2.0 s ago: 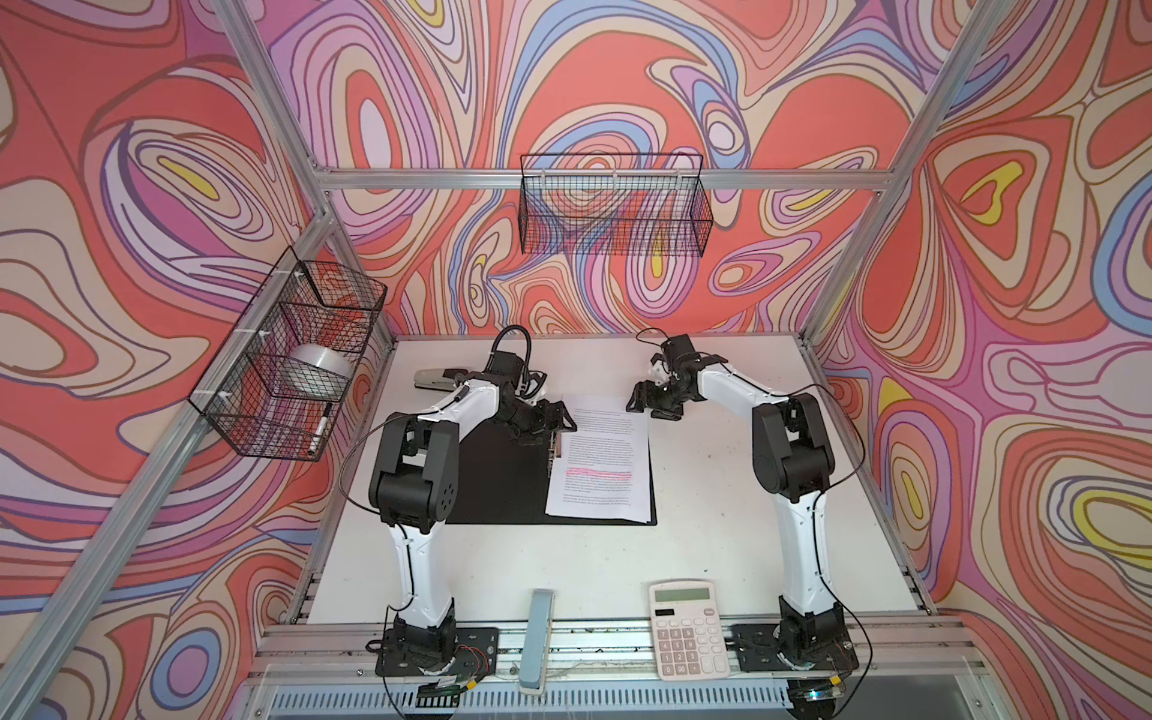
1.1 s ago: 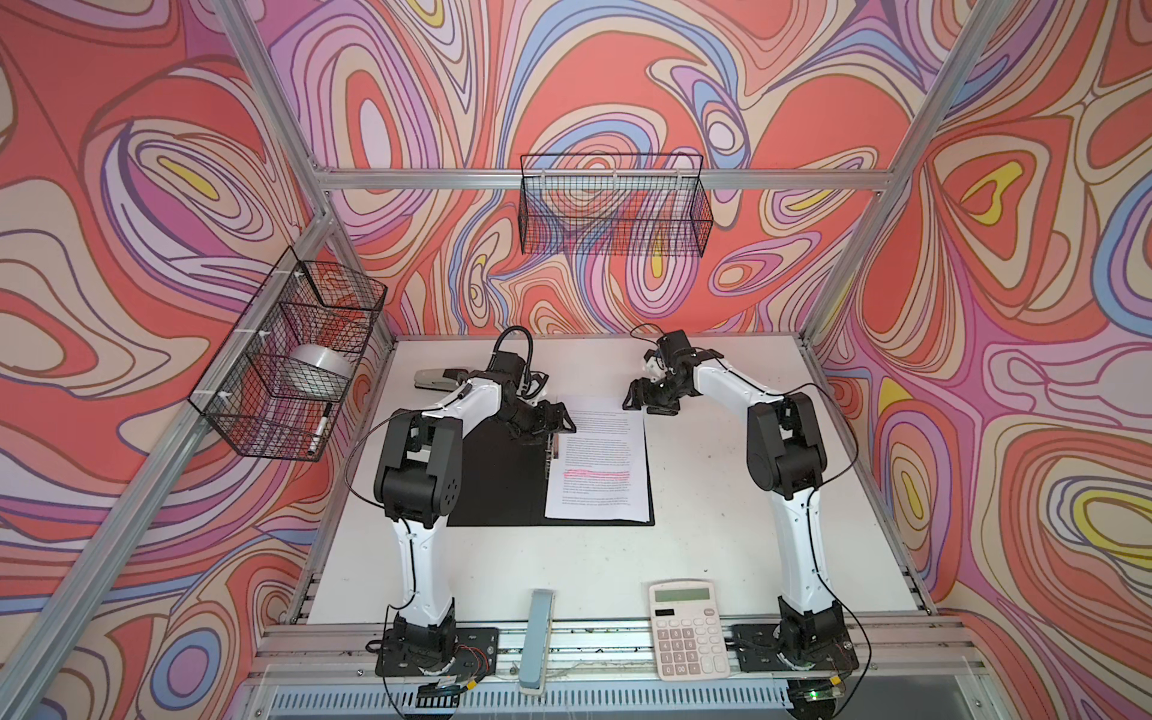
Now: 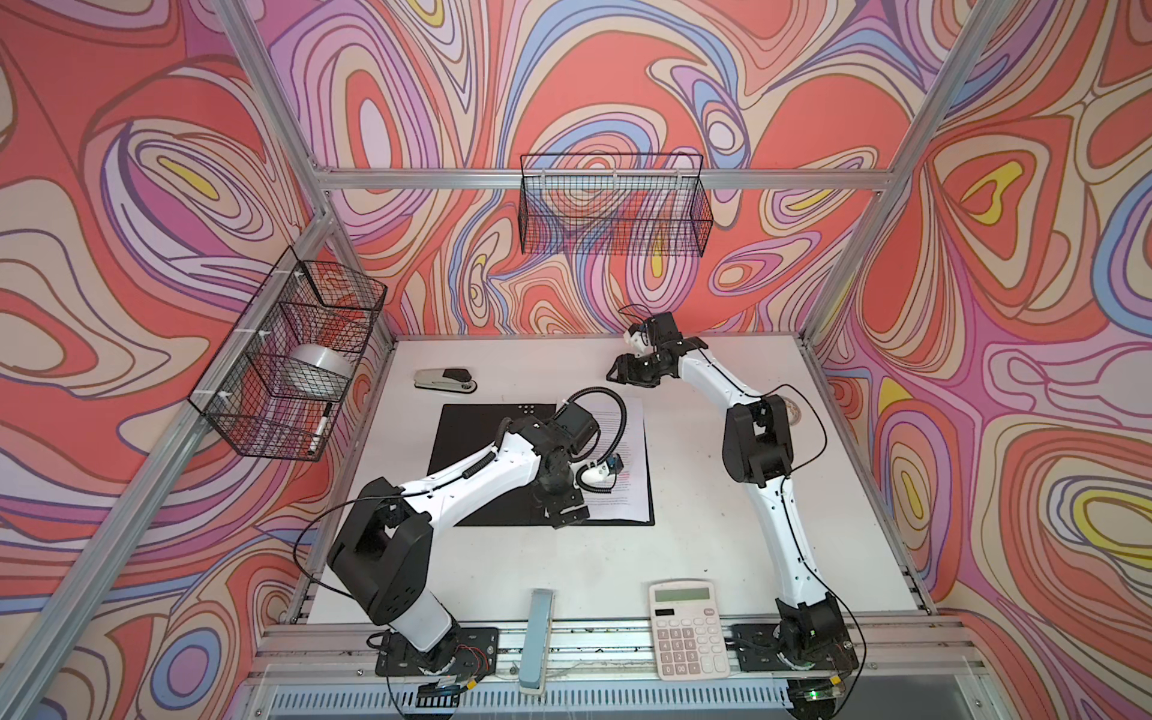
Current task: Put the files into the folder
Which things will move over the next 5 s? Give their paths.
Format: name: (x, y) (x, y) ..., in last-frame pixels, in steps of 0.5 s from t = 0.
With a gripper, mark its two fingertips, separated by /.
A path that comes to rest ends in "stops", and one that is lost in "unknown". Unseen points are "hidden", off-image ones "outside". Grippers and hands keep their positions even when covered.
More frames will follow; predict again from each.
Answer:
robot's left gripper: (562, 476)/(575, 520) (578, 490)/(585, 537) (580, 488)/(586, 535) (585, 481)/(592, 527) stops
robot's right gripper: (608, 377)/(626, 380) (603, 383)/(620, 386) (603, 387)/(619, 390) (600, 393)/(616, 395) (596, 399)/(612, 400) (599, 392)/(618, 393) (636, 377)/(659, 382) (632, 401)/(655, 408) (623, 402)/(644, 409) (618, 406)/(638, 411) (619, 382)/(640, 386)

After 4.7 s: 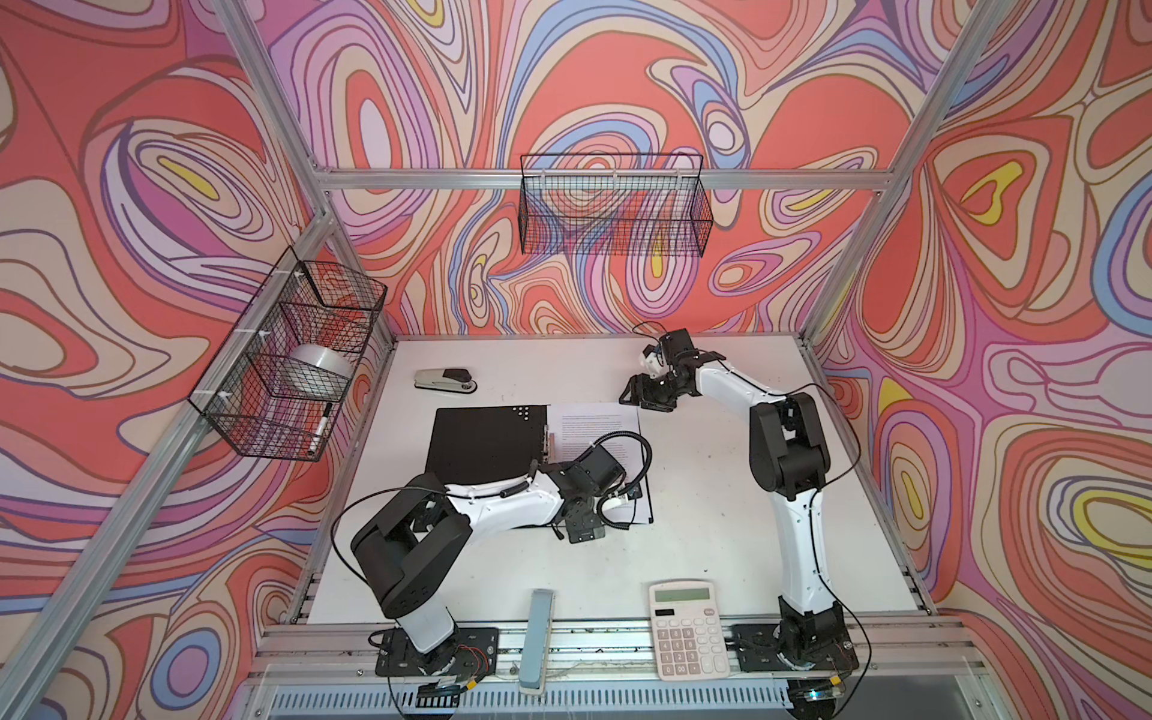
robot's left gripper: (582, 480)/(590, 526) (572, 465)/(594, 508) (530, 414)/(569, 430) (532, 413)/(571, 422) (528, 424)/(566, 432) (525, 433)/(562, 439) (531, 444)/(566, 444) (533, 446)/(567, 445) stops
robot's right gripper: (620, 401)/(641, 406) (617, 369)/(636, 372) (618, 390)/(637, 393) (629, 395)/(650, 398) (627, 402)/(648, 405) (620, 398)/(640, 402) stops

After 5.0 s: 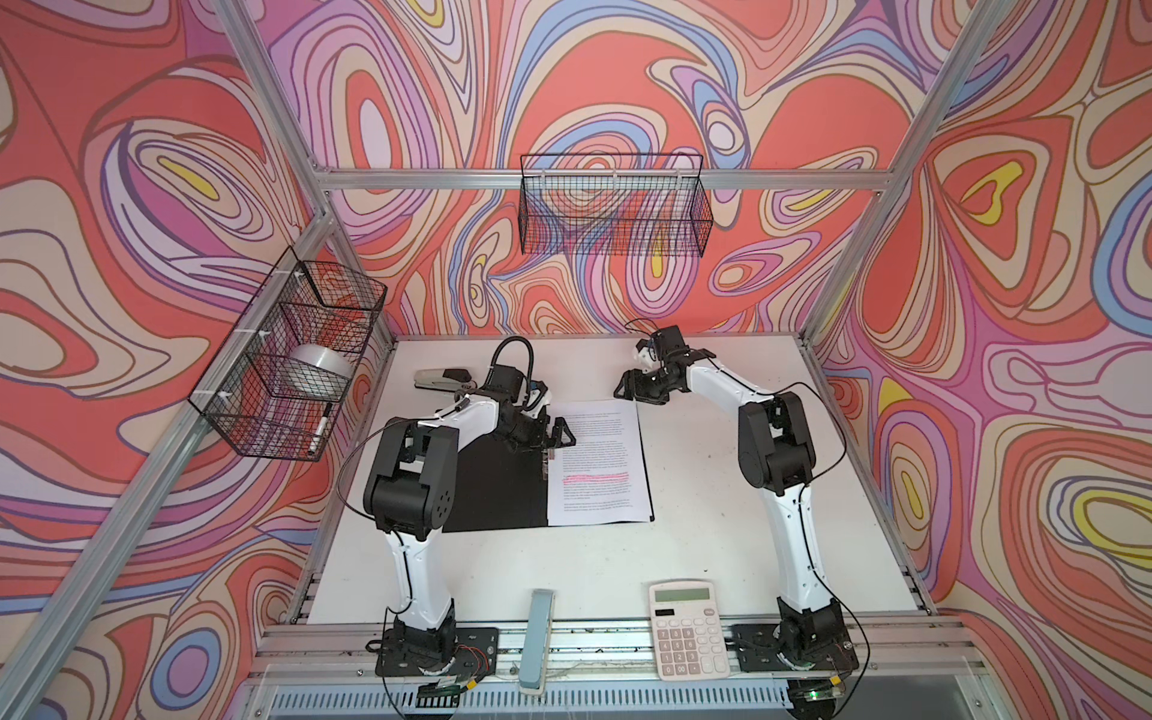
robot's right gripper: (614, 395)/(634, 398) (615, 397)/(635, 400) (615, 397)/(637, 400) (616, 399)/(638, 402) (614, 402)/(636, 404) (615, 404)/(638, 405) (614, 406)/(636, 407) (612, 405)/(635, 406) (610, 404)/(633, 404) (620, 398)/(644, 399) (640, 448)/(661, 452)

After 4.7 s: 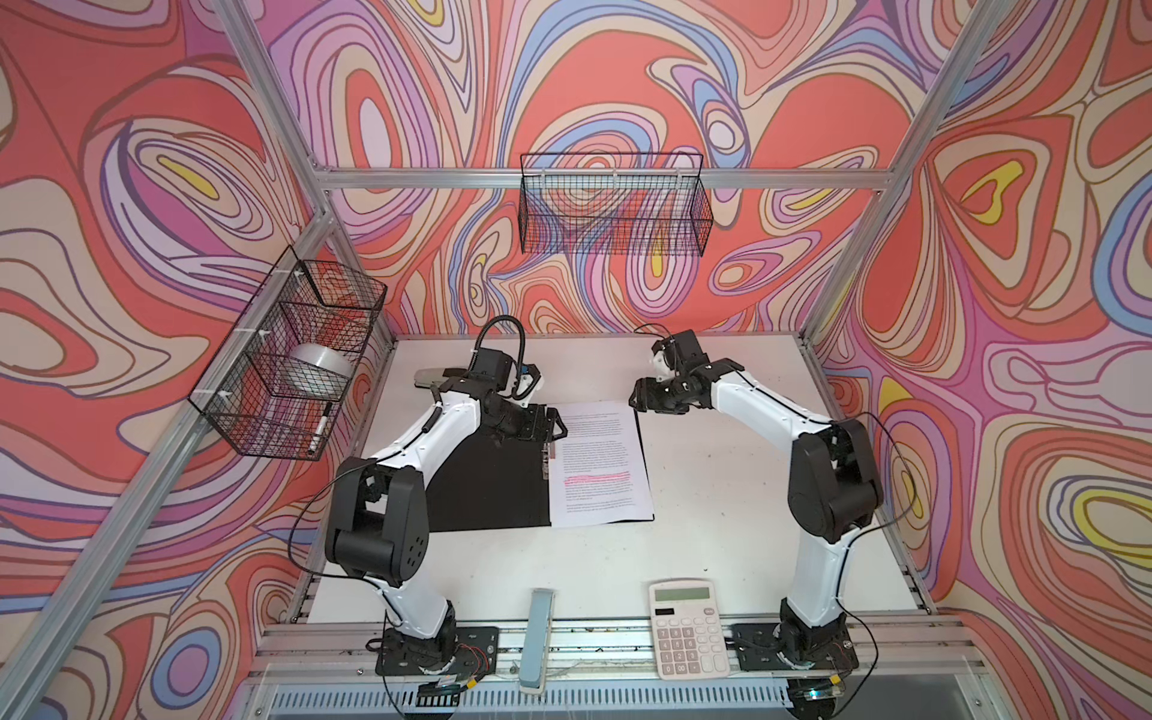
robot's left gripper: (528, 433)/(564, 434) (525, 442)/(561, 444) (525, 447)/(561, 449) (526, 448)/(561, 449) (525, 458)/(560, 459) (527, 480)/(562, 478) (529, 478)/(563, 477) (524, 460)/(559, 464) (541, 454)/(567, 491) (531, 445)/(566, 474) (525, 423)/(565, 435)
robot's right gripper: (630, 403)/(654, 405) (639, 469)/(658, 472) (636, 495)/(655, 497) (632, 503)/(652, 505) (633, 506)/(655, 507) (633, 503)/(658, 505) (626, 503)/(651, 506) (629, 495)/(655, 497) (614, 423)/(635, 422) (628, 477)/(639, 477) (617, 497)/(627, 498)

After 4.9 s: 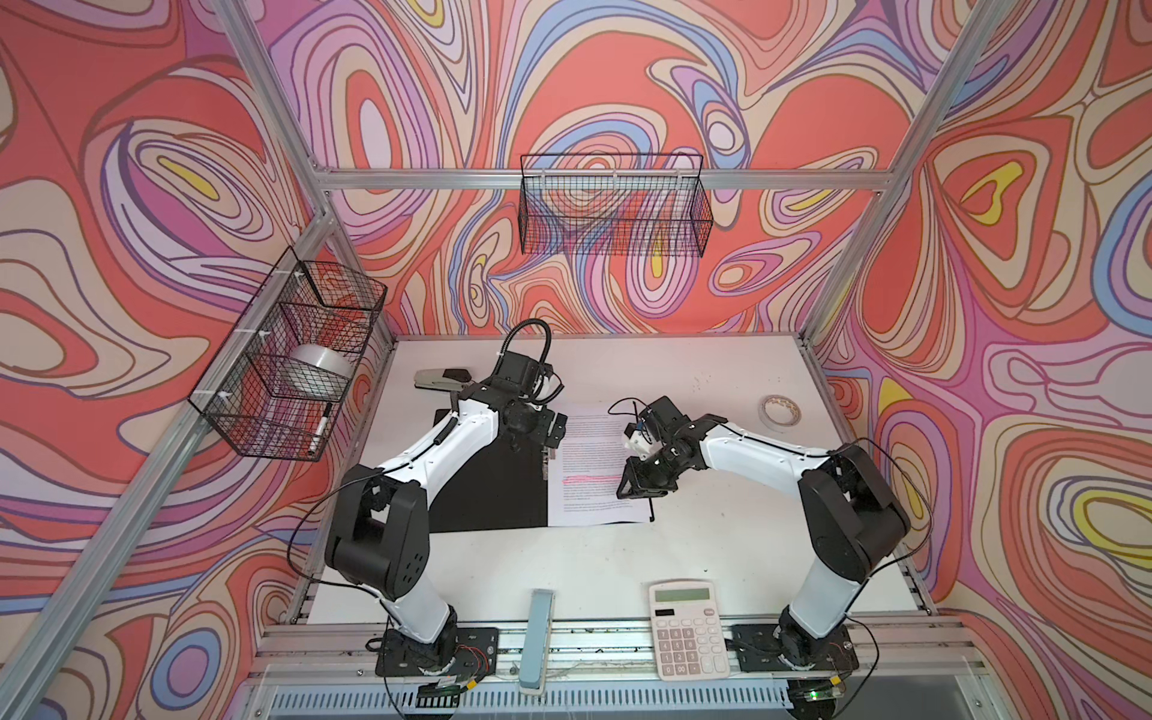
robot's left gripper: (522, 420)/(562, 433) (530, 423)/(569, 433) (530, 424)/(569, 431) (532, 425)/(569, 430) (538, 430)/(572, 429) (548, 430)/(580, 427) (550, 425)/(581, 421) (552, 434)/(582, 429) (527, 418)/(563, 419) (487, 433)/(527, 437) (456, 469)/(501, 478)
robot's right gripper: (618, 496)/(628, 496) (616, 505)/(626, 506) (615, 499)/(628, 500) (615, 456)/(628, 456) (618, 458)/(632, 458) (619, 458)/(632, 458) (618, 458)/(632, 458) (633, 448)/(649, 451) (637, 457)/(651, 462) (637, 447)/(651, 451) (632, 432)/(647, 435)

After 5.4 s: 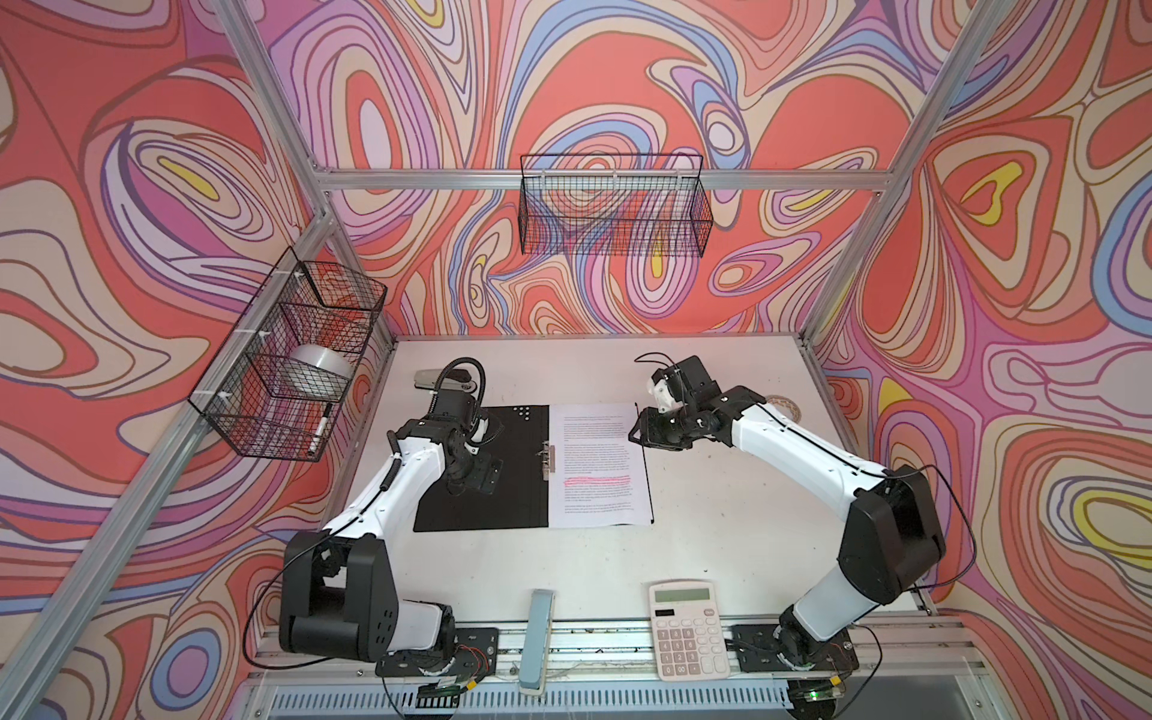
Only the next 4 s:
black folder: (536, 464) (536, 464) (536, 464) (536, 464) (536, 464) (539, 465) (545, 468) (555, 467) (564, 464)
printed paper sheets with pink highlight: (598, 464) (598, 464) (598, 464) (598, 464) (598, 464) (600, 465) (607, 468) (617, 469) (627, 468)
robot's left gripper: (447, 469)/(491, 481) (436, 463)/(479, 471) (453, 454)/(495, 455) (500, 452)/(534, 441) (534, 453)/(561, 440) (538, 455)/(565, 440) (553, 460)/(581, 446) (566, 462)/(594, 446) (577, 449)/(605, 431)
robot's right gripper: (630, 436)/(645, 439) (630, 441)/(645, 443) (632, 446)/(647, 448) (633, 447)/(648, 449) (636, 449)/(652, 451) (638, 448)/(654, 450) (640, 445)/(656, 448) (644, 446)/(661, 449) (669, 458)/(688, 464)

